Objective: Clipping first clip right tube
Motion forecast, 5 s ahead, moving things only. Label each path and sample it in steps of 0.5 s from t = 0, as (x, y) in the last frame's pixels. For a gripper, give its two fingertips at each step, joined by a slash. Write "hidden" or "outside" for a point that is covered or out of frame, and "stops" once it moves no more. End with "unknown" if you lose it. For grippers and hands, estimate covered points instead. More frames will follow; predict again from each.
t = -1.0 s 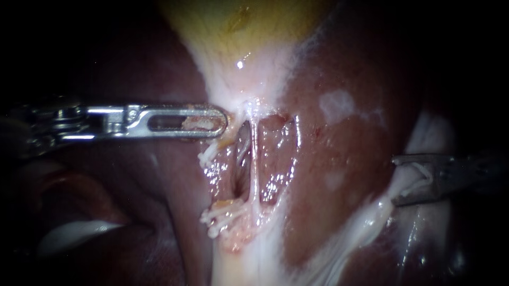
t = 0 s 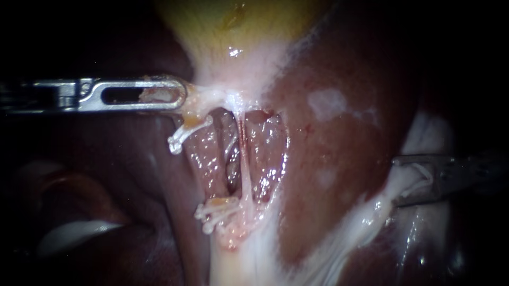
white surgical clip: (413, 181) (406, 178) (360, 176) (295, 169) (273, 174) (251, 178) (237, 186) (240, 195) stops
right gripper: (392, 160)/(393, 203) (384, 157)/(382, 202) (334, 157)/(327, 204) (273, 151)/(262, 195) (252, 157)/(242, 198) (232, 164)/(221, 201) (216, 176)/(208, 208) (214, 187)/(216, 217) (214, 188)/(216, 211) (215, 190)/(215, 206) (216, 191)/(215, 201)

